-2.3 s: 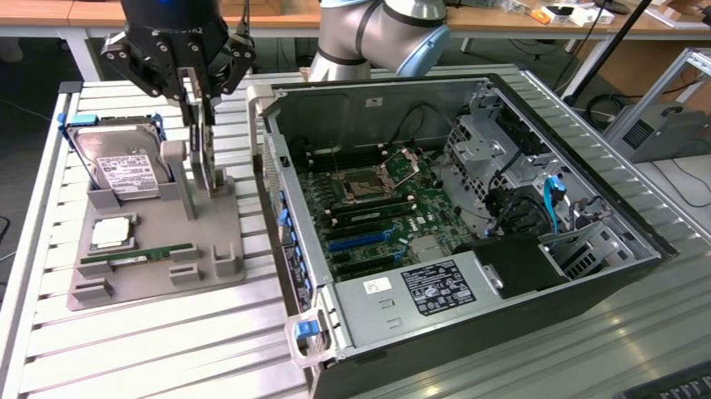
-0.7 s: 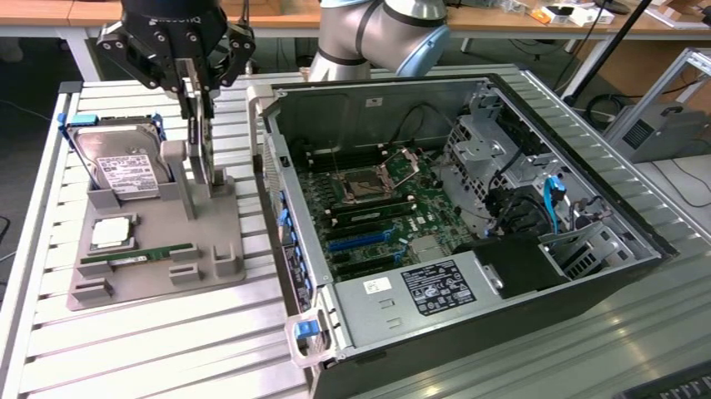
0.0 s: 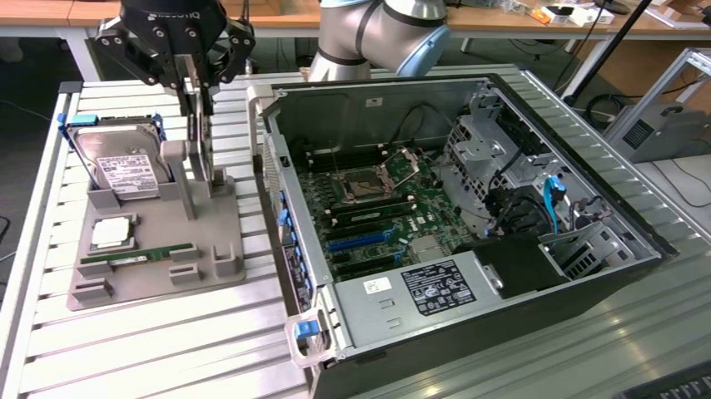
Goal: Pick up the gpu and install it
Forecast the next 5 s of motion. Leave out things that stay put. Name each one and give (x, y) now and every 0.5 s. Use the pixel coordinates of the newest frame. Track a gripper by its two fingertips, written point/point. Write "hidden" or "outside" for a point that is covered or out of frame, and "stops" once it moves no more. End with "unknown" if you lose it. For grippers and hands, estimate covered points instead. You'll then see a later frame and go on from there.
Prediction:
graphics card: (198, 119) (197, 117) (197, 114) (196, 112) (196, 110) (196, 107) (195, 106) (195, 104) stops
gripper: (206, 109)/(189, 110) (206, 107)/(189, 108) (205, 105)/(189, 105) (205, 103)/(188, 103) (204, 100)/(188, 101) (204, 98)/(187, 99) (204, 97)/(187, 97) (203, 95)/(186, 95) (203, 93)/(186, 94) stops

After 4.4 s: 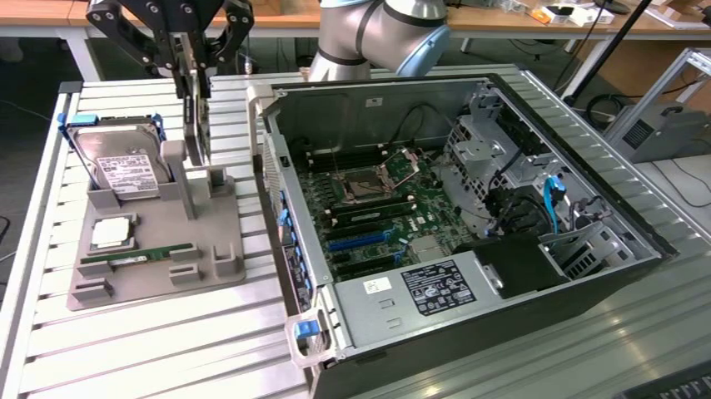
graphics card: (194, 101) (194, 99) (194, 97) (193, 95) (193, 93) (193, 91) (192, 89) (192, 88) (192, 86) (191, 83) (191, 80)
gripper: (203, 92)/(186, 92) (202, 90)/(185, 90) (202, 88)/(185, 88) (202, 86)/(185, 86) (201, 83)/(184, 84) (201, 81)/(184, 82) (201, 80)/(183, 80) (201, 78)/(183, 78) (200, 76)/(183, 77) stops

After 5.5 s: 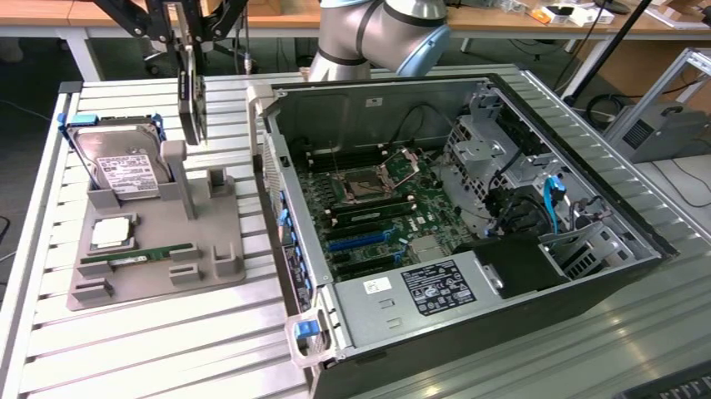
graphics card: (190, 78) (191, 79) (191, 81) (192, 83) (192, 85) (193, 87) (193, 90) stops
gripper: (199, 68)/(181, 68) (199, 68)/(181, 68) (199, 71)/(181, 71) (200, 76)/(182, 77) (201, 78)/(183, 78) (201, 79)/(183, 80) (202, 82)/(183, 82) stops

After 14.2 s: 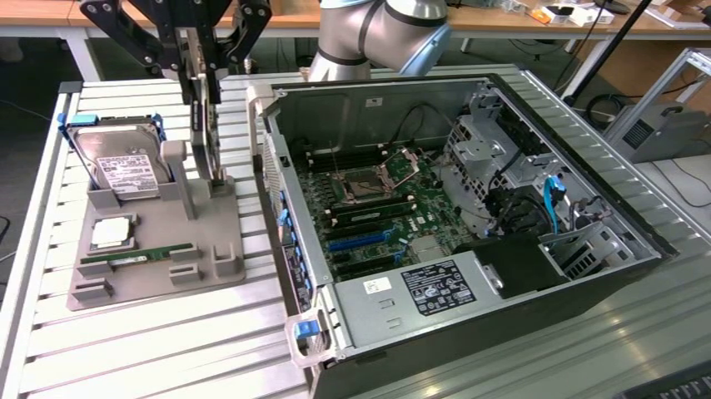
graphics card: (203, 105) (204, 106) (204, 107) (204, 108) (205, 109) (205, 111) (207, 112) (210, 113) (213, 114) (223, 115) (234, 117)
gripper: (212, 97)/(193, 98) (212, 98)/(193, 99) (213, 99)/(193, 99) (213, 99)/(194, 100) (213, 100)/(194, 101) (215, 103)/(196, 103) (216, 103)/(197, 104) (218, 104)/(199, 105) (221, 104)/(202, 105) (225, 105)/(206, 105) (237, 106)/(219, 107)

